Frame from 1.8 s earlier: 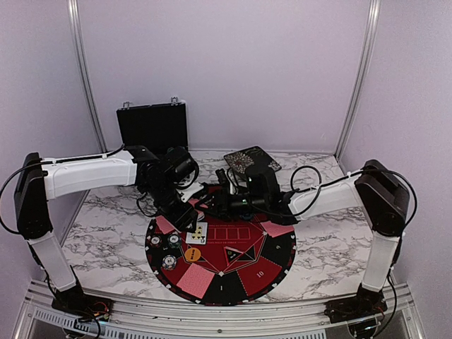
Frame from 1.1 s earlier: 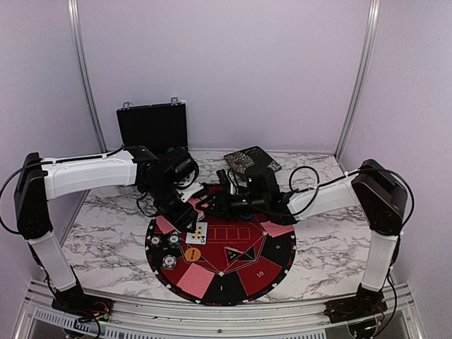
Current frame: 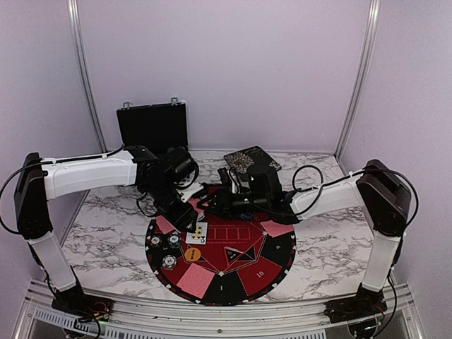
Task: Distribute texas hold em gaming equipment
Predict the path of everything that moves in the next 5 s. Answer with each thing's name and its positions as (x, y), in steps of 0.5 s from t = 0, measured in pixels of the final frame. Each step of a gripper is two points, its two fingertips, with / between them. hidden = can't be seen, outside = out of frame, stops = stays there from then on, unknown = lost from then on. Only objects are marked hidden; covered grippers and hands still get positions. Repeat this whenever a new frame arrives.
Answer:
jack playing card: (195, 206) (196, 206) (196, 206) (196, 206) (196, 206) (196, 206) (196, 206) (196, 206) (196, 206) (199, 204) (205, 202)
robot's right gripper: (198, 206)/(203, 210) (197, 207)/(202, 211) (198, 207)/(203, 210) (201, 204)/(205, 207) (204, 198)/(208, 202) (206, 201)/(209, 203) (206, 203)/(208, 204) (206, 202)/(207, 203) (208, 203)/(208, 203) (214, 199)/(214, 199) (219, 197)/(219, 197)

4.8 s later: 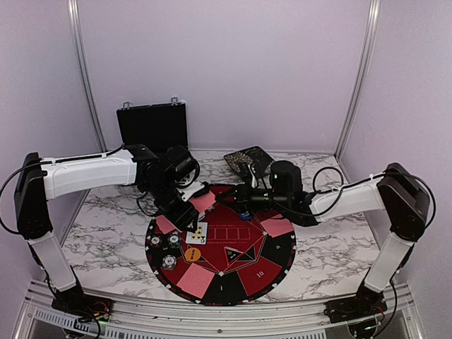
red-backed card deck: (194, 207) (192, 207) (187, 205) (181, 202) stops
jack playing card: (201, 203) (213, 200) (228, 195) (226, 207) hidden hidden hidden hidden hidden (214, 237) (213, 236)
queen playing card: hidden (193, 207) (189, 204) (182, 200) stops
robot's left gripper: (182, 220)/(194, 230) (181, 219)/(194, 230) (175, 219)/(188, 228) (170, 212)/(183, 220) (168, 211)/(182, 219) (167, 211)/(181, 218) (168, 214)/(182, 220) (170, 213)/(183, 220) stops
robot's right gripper: (216, 198)/(216, 198) (228, 196)/(228, 196) (246, 190)/(246, 190) (234, 198)/(234, 198) (226, 219)/(226, 219) (222, 227)/(222, 227) (217, 245)/(222, 236) (229, 223)/(236, 217) (231, 238)/(234, 238) (226, 236)/(227, 236) (221, 232)/(222, 232)

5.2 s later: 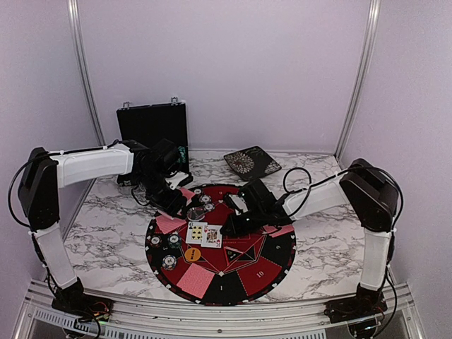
red-backed card deck: (179, 201) (181, 201) (194, 207) (196, 206) (196, 206) (196, 206) (196, 206) (196, 206) (196, 206) (196, 206) (192, 208)
queen playing card: (182, 199) (183, 199) (197, 205) (199, 204) (199, 204) (199, 204) (199, 204) (199, 204) (200, 203) (202, 201) (210, 197)
robot's left gripper: (170, 211)/(184, 217) (172, 212)/(186, 219) (184, 217)/(198, 226) stops
robot's right gripper: (221, 232)/(222, 232) (222, 208)/(227, 210) (215, 199)/(220, 204) (214, 200)/(218, 205) (214, 200)/(216, 204) (214, 202)/(215, 205) (212, 203)/(213, 205) (212, 203)/(212, 203) (213, 200)/(213, 200) (217, 195)/(217, 195) (225, 193)/(225, 193)

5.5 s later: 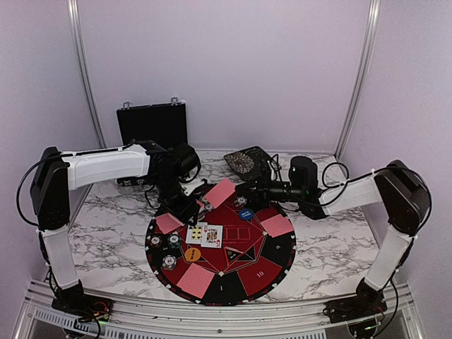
red-backed card deck: (189, 210) (181, 207) (179, 208) stops
queen playing card: (219, 194) (236, 188) (228, 212) (227, 225) (228, 235) stops
robot's left gripper: (181, 216)/(194, 225) (175, 213)/(189, 220) (173, 213)/(187, 221) stops
robot's right gripper: (236, 188)/(236, 188) (247, 185)/(247, 185) (234, 209)/(234, 209) (231, 218)/(231, 218) (230, 236)/(234, 230) (242, 228)/(248, 223) (245, 235)/(246, 234) (241, 234)/(242, 233) (233, 232)/(234, 231) (234, 229)/(237, 227) (225, 245)/(240, 235)

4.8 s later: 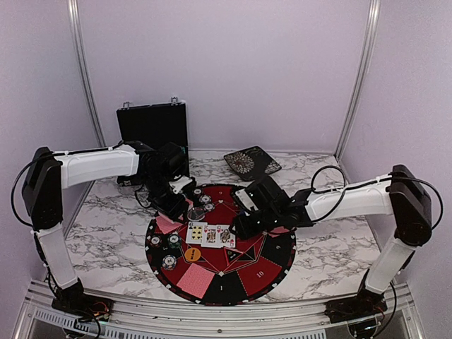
robot's right gripper: (229, 231)/(241, 225) (226, 256)/(242, 239) (225, 258)/(237, 238) (225, 265)/(235, 247) (226, 267)/(234, 249) (227, 264)/(234, 250) (229, 257)/(237, 243) (226, 218)/(236, 207) (220, 210)/(230, 201) stops

